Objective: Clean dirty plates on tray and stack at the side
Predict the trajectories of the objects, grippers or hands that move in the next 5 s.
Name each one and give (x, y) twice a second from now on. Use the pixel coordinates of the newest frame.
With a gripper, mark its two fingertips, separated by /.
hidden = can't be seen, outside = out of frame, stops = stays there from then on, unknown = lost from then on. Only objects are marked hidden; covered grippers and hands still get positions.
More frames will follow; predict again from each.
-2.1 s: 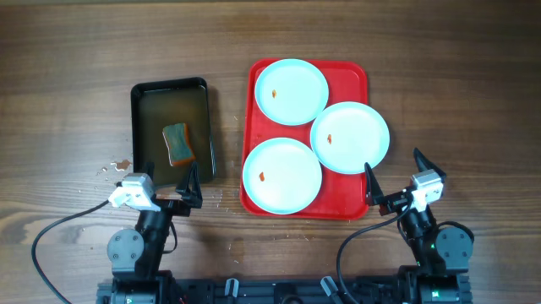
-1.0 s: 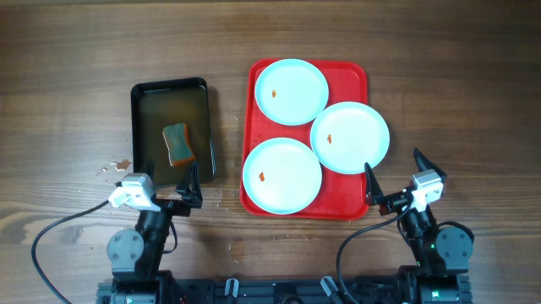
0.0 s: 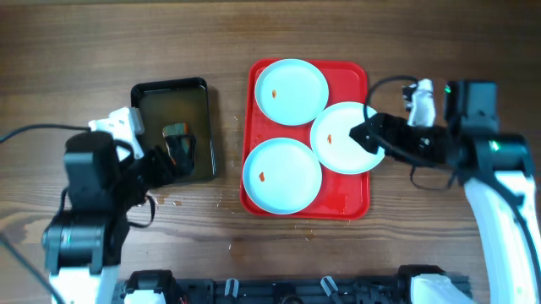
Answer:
green and orange sponge: (178, 144) (179, 144) (181, 145) (182, 148) (181, 148) (180, 144) (183, 151) (182, 154) (194, 152) (225, 155) (269, 169)
robot's left gripper: (151, 148)/(192, 136) (174, 150)/(183, 146) (166, 146)/(185, 138) (179, 147)/(179, 147) (166, 142)/(188, 137) (178, 152)/(179, 152) (169, 143)/(185, 139) (183, 152)/(183, 152) (182, 139)/(183, 139) (227, 150)/(227, 150) (269, 160)/(269, 160)
robot's right gripper: (351, 134)/(380, 142) (327, 146)/(355, 147) (327, 144)/(355, 146) (329, 150)/(355, 153) (329, 156)/(355, 159) (326, 167)/(350, 170) (319, 173)/(347, 172) (319, 177)/(348, 178) (312, 180)/(331, 180) (316, 177)/(317, 177) (321, 179)/(321, 180)

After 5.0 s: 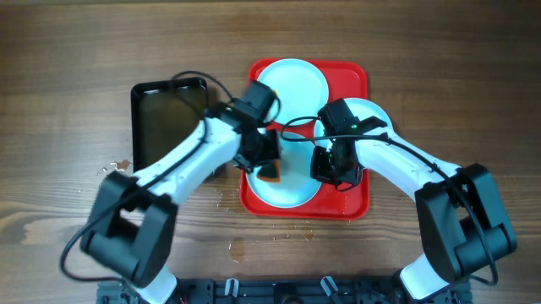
green and orange sponge: (269, 169) (268, 168) (255, 157) (179, 134) (176, 152) stops
light blue plate: (284, 170) (285, 169) (284, 169) (293, 176) (309, 157) (302, 151) (302, 149) (303, 147) (314, 140) (362, 120) (439, 125)
robot's left gripper: (269, 160)/(269, 160) (273, 167)/(273, 167) (246, 150)/(246, 150) (173, 122)/(173, 122) (166, 141)/(171, 139) (149, 148)/(187, 132) stops
robot's right gripper: (321, 179)/(321, 180) (322, 180)/(322, 180) (321, 182)/(322, 182) (334, 175)/(334, 175) (348, 150)/(349, 150) (336, 142)/(336, 141) (331, 141)/(331, 141) (331, 141)/(332, 140) (330, 134)/(330, 134) (390, 123)/(390, 123) (485, 149)/(486, 152)

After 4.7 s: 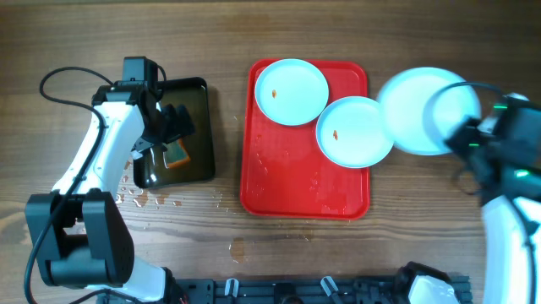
green and orange sponge: (176, 151) (176, 151) (176, 151) (176, 151) (176, 151) (176, 151) (176, 151) (176, 155) (177, 160) (195, 141) (229, 128)
light blue plate: (429, 111) (446, 134) stops
light blue plate: (356, 132) (356, 132) (356, 133) (339, 149) (314, 171) (312, 165) (309, 165) (310, 163) stops
robot's left gripper: (150, 148)/(187, 132) (150, 148)/(187, 132) (155, 152)/(192, 136) (155, 154)/(192, 138) (155, 155)/(192, 139) (155, 155)/(192, 139) (155, 155)/(192, 139) (167, 151)/(186, 142) (168, 159)/(180, 154) (174, 164)/(174, 164) (236, 120)/(236, 119)
robot's right gripper: (465, 132)/(465, 132) (456, 137)/(466, 150) (389, 132)/(404, 136) (390, 158)/(390, 158) (345, 159)/(358, 160) (347, 170)/(349, 171) (343, 161)/(345, 161) (347, 162)/(347, 162) stops

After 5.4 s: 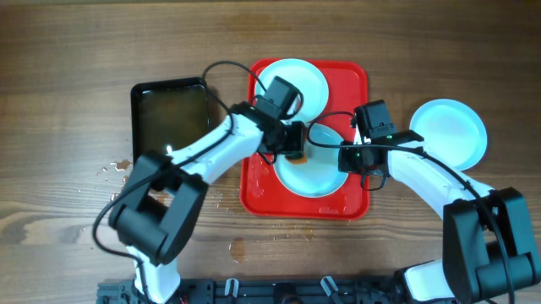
green and orange sponge: (295, 153) (282, 156) (242, 145) (192, 136) (179, 138) (179, 138) (179, 138) (179, 138) (180, 138) (182, 137) (187, 135)
light blue plate: (311, 160) (306, 159) (307, 160) (323, 149) (328, 130) (330, 125) (333, 127) (333, 127) (331, 135) (351, 149) (437, 129)
robot's left gripper: (297, 146)/(297, 146) (285, 160)/(285, 160) (238, 137)/(238, 137) (174, 132)/(174, 132) (174, 132)/(174, 132) (174, 132)/(174, 132) (174, 132)/(174, 132) (174, 132)/(174, 132) (174, 132)/(174, 132) (182, 133)/(182, 133) (184, 128)/(184, 128)
robot's right gripper: (348, 163)/(348, 163) (348, 163)/(349, 163) (348, 167)/(348, 168) (359, 162)/(360, 162) (354, 120)/(355, 120) (353, 117)/(353, 117) (353, 117)/(353, 117) (353, 117)/(353, 117) (349, 120)/(349, 119) (370, 138)/(370, 138) (472, 158)/(472, 158)

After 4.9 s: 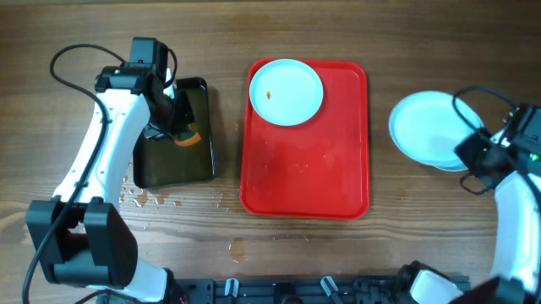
green and orange sponge: (187, 135) (187, 135) (187, 135) (187, 134) (186, 137) (183, 138) (187, 171) (202, 153) (262, 131) (287, 155) (239, 140)
light blue plate: (434, 128) (448, 133) stops
light blue plate: (286, 92) (286, 92) (286, 92) (289, 119) (307, 156) stops
robot's left gripper: (184, 128)/(184, 128) (184, 128)/(184, 128) (184, 127)/(184, 127) (184, 128)/(184, 128) (184, 130)/(184, 130) (177, 130)/(178, 130) (183, 165)/(183, 165) (182, 157)/(182, 157) (275, 132)/(275, 132) (300, 158)/(300, 158) (256, 150)/(256, 150)
robot's right gripper: (468, 152)/(469, 152) (440, 128)/(448, 135) (321, 105)/(333, 103) (326, 129)/(326, 129) (341, 150)/(348, 149) (343, 156)/(344, 156) (344, 157)/(345, 157) (345, 158)/(345, 158) (344, 157)/(345, 157) (344, 155)/(344, 155) (334, 163)/(334, 163)

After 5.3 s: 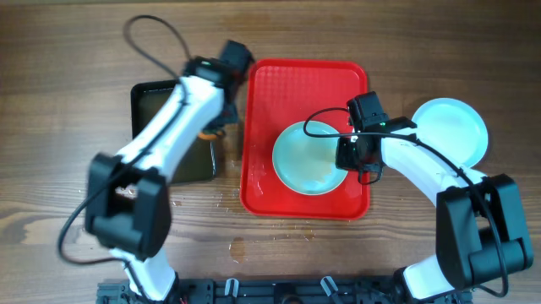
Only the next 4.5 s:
green and orange sponge: (210, 131) (179, 151) (172, 153) (172, 153) (171, 153) (171, 152) (171, 151) (170, 150) stops
light blue plate: (310, 158) (321, 151) (325, 123) (324, 124) (343, 126) (390, 129) (438, 132) (448, 133) stops
robot's left gripper: (205, 122)/(205, 122) (168, 142)/(183, 136) (161, 146)/(197, 131) (161, 146)/(197, 131) (161, 146)/(197, 132) (165, 148)/(203, 134) (156, 131)/(197, 115) (131, 178)/(180, 162) (128, 181)/(177, 165) (128, 181)/(177, 165)
robot's right gripper: (348, 164)/(349, 164) (360, 146)/(361, 146) (350, 121)/(351, 120) (342, 122)/(342, 122) (350, 123)/(350, 123) (386, 126)/(386, 126) (476, 138)/(483, 147) (372, 156)/(414, 144) (380, 153)/(426, 141) (366, 164)/(408, 151)

